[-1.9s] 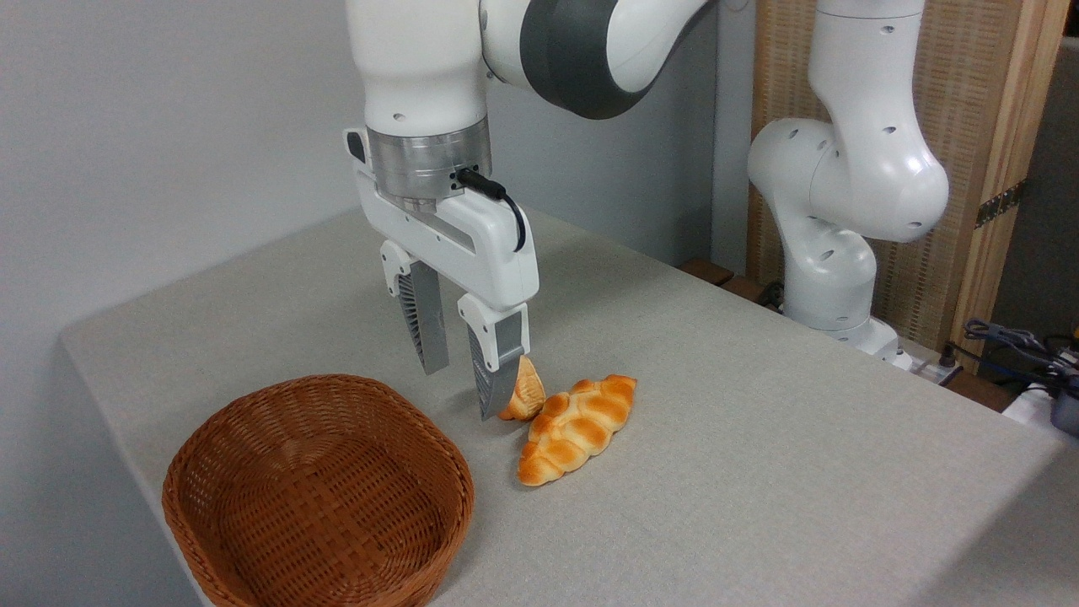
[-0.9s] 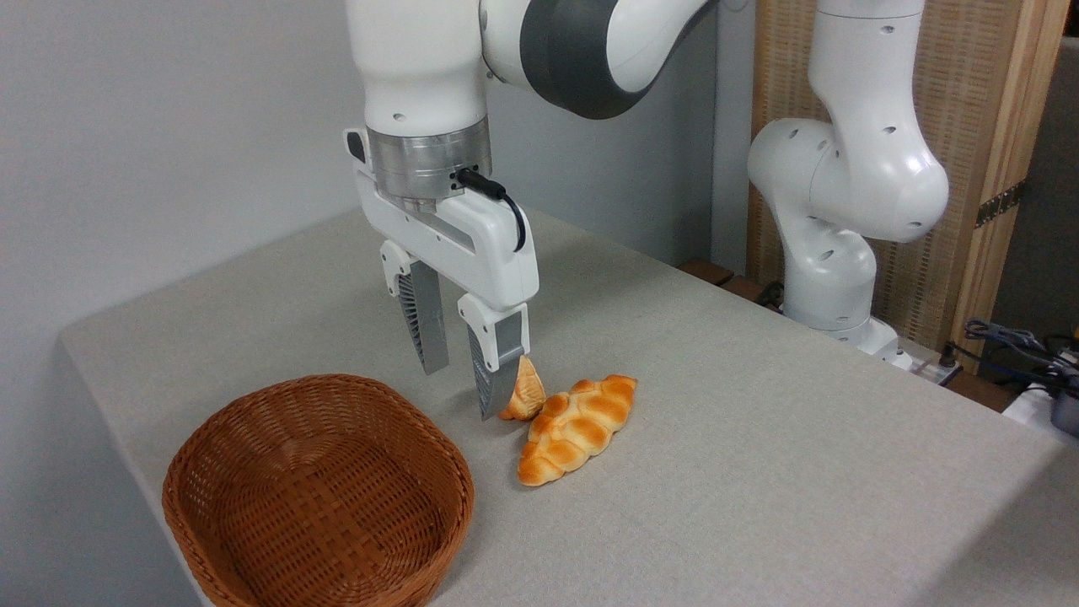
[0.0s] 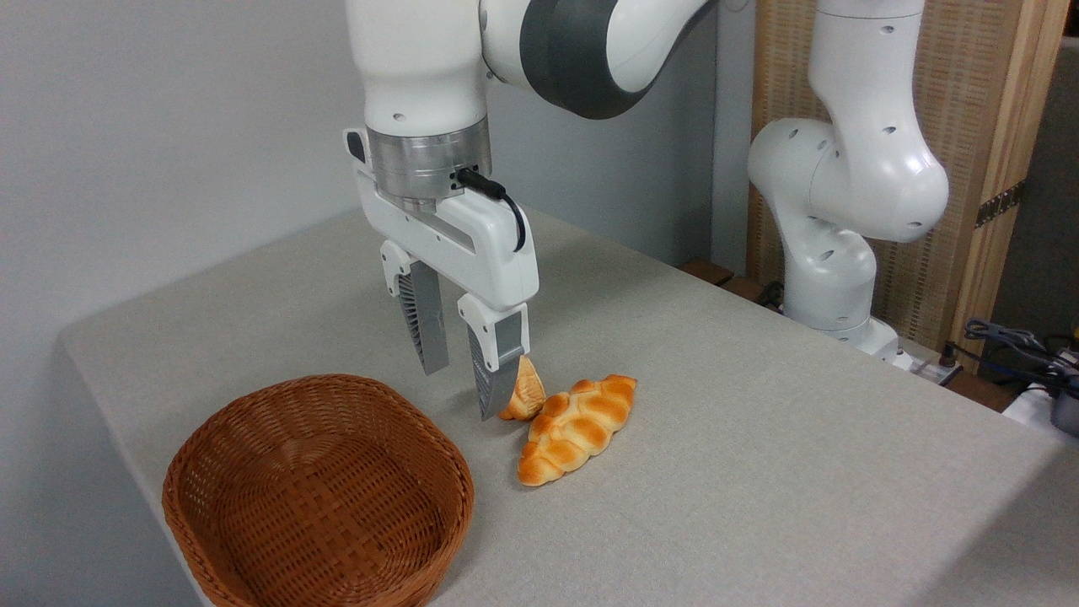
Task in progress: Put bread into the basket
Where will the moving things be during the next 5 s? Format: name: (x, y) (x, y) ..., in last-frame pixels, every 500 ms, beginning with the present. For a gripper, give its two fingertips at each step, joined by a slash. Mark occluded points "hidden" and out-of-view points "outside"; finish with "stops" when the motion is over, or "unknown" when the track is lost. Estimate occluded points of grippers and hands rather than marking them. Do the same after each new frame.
robot gripper: (437, 371)/(492, 416) (437, 371)/(492, 416) (437, 371)/(492, 416) (437, 371)/(492, 416) (437, 371)/(492, 416) (437, 371)/(492, 416) (437, 371)/(492, 416) (437, 371)/(492, 416) (437, 371)/(492, 416) (437, 373)/(492, 416) (462, 368)/(499, 420)

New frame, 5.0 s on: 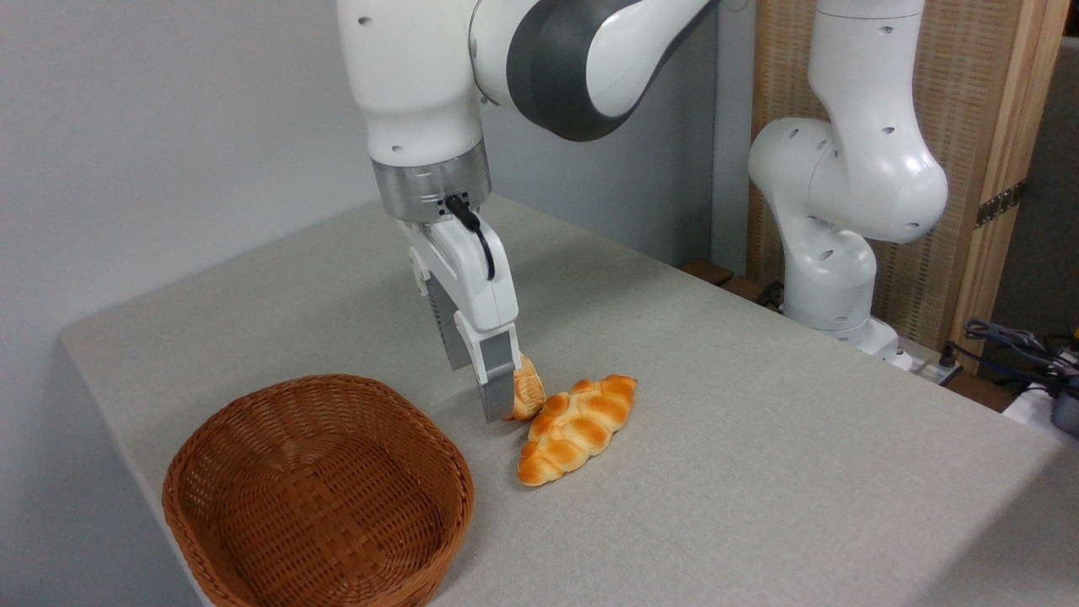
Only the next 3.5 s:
small golden bread pastry: (516, 386) (519, 378) (514, 366) (517, 363) (521, 359) (499, 353) (440, 342) (357, 379)
robot gripper: (462, 368)/(499, 420) (497, 357)/(518, 410) (492, 337)/(529, 383) (503, 340)/(534, 378) (514, 342)/(538, 372) (496, 338)/(516, 364) (434, 324)/(453, 350) (352, 358)/(371, 384)

